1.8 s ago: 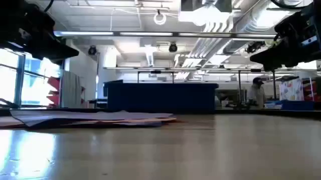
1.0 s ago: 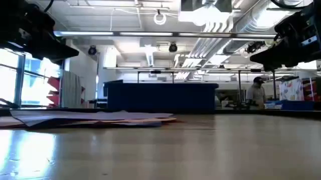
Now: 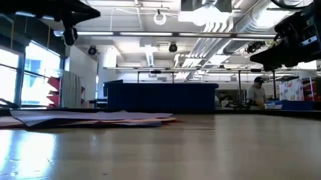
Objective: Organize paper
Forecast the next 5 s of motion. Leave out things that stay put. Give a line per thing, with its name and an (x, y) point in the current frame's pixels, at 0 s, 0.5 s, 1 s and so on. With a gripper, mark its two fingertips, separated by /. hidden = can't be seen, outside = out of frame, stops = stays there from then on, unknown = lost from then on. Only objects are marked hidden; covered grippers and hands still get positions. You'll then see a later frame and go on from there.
purple paper sheet: (86, 117) (86, 117) (86, 117) (86, 117) (88, 117) (92, 116) (101, 117) (116, 118) (133, 118) (141, 101) (160, 118)
orange paper sheet: (75, 121) (75, 121) (75, 121) (75, 121) (76, 121) (76, 121) (79, 121) (89, 122) (108, 122) (115, 121) (114, 121)
blue-topped paper stack: (88, 123) (88, 123) (88, 123) (88, 123) (88, 123) (88, 123) (92, 123) (104, 122) (121, 122) (128, 122) (128, 122)
left gripper: (99, 15)/(100, 12) (79, 58)/(85, 54) (54, 91)/(64, 88) (36, 107)/(48, 105) (43, 112)/(53, 112) (49, 112)/(55, 111) (57, 114)/(63, 113) (65, 115)/(72, 113) (82, 117)/(87, 116) (112, 78)/(115, 78) (97, 88)/(101, 86)

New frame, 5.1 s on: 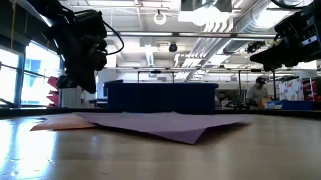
purple paper sheet: (165, 124) (165, 124) (170, 124) (200, 125) (207, 124) (175, 122) (170, 122) (166, 123) (167, 123) (170, 122) (147, 121)
orange paper sheet: (114, 121) (114, 121) (118, 122) (143, 123) (151, 123) (133, 121) (131, 121) (129, 121) (131, 121) (135, 121) (117, 120)
blue-topped paper stack: (128, 122) (128, 122) (129, 122) (141, 122) (149, 121) (136, 120) (136, 120) (135, 120) (136, 120) (139, 120) (129, 120)
left gripper: (92, 93)/(95, 92) (100, 102)/(105, 93) (103, 112)/(113, 101) (117, 116)/(133, 109) (127, 110)/(136, 109) (130, 85)/(134, 84) (116, 91)/(119, 90) (104, 99)/(110, 97) (105, 113)/(121, 107) (109, 113)/(122, 112) (102, 106)/(109, 105)

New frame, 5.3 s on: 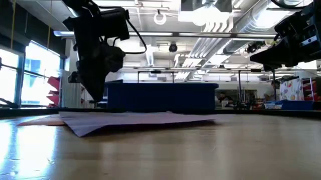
purple paper sheet: (133, 120) (133, 120) (132, 120) (134, 120) (135, 120) (136, 120) (138, 120) (142, 121) (147, 114) (166, 75) (194, 68)
left gripper: (97, 102)/(101, 100) (89, 110)/(97, 108) (87, 117)/(93, 118) (95, 102)/(98, 102) (79, 100)/(85, 97) (66, 108)/(76, 103) (67, 112)/(79, 106) (72, 115)/(80, 110) (93, 91)/(99, 90) (148, 28)/(153, 27) (193, 35)/(197, 34)

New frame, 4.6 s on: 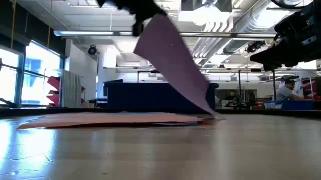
purple paper sheet: (173, 62) (199, 69) (198, 102) (208, 109) (219, 116) (227, 116) (231, 117) (250, 119) (266, 122) (277, 129) (284, 139)
left gripper: (162, 17)/(167, 15) (201, 40)/(205, 39) (207, 73)/(211, 72) (203, 92)/(209, 90) (196, 106)/(213, 104) (187, 99)/(235, 96) (220, 86)/(225, 85) (226, 112)/(230, 112) (241, 126)/(245, 125) (270, 134)/(277, 132) (303, 143)/(306, 140)

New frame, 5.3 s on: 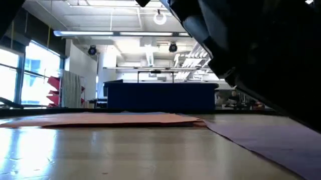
purple paper sheet: (287, 146) (287, 146) (288, 147) (287, 147) (281, 147) (276, 148) stops
left gripper: (320, 147)/(320, 145) (320, 150)/(320, 146) (320, 152)/(320, 148) (320, 150)/(320, 147) (320, 134)/(320, 130) (320, 118)/(320, 114) (255, 60)/(258, 57) (118, 59)/(123, 58) (51, 75)/(67, 72) (39, 88)/(62, 84) (22, 119)/(48, 114)

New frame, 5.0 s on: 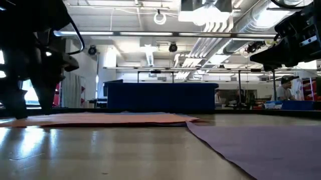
orange paper sheet: (97, 120) (106, 119) (103, 113) (88, 102) (48, 129) (28, 147) (31, 148) (34, 148) (38, 149) stops
left gripper: (22, 119)/(48, 114) (38, 118)/(56, 115) (39, 107)/(50, 106) (28, 89)/(33, 89) (0, 98)/(0, 96) outside outside outside (240, 13)/(246, 7) (186, 58)/(256, 69) (133, 103)/(266, 132)

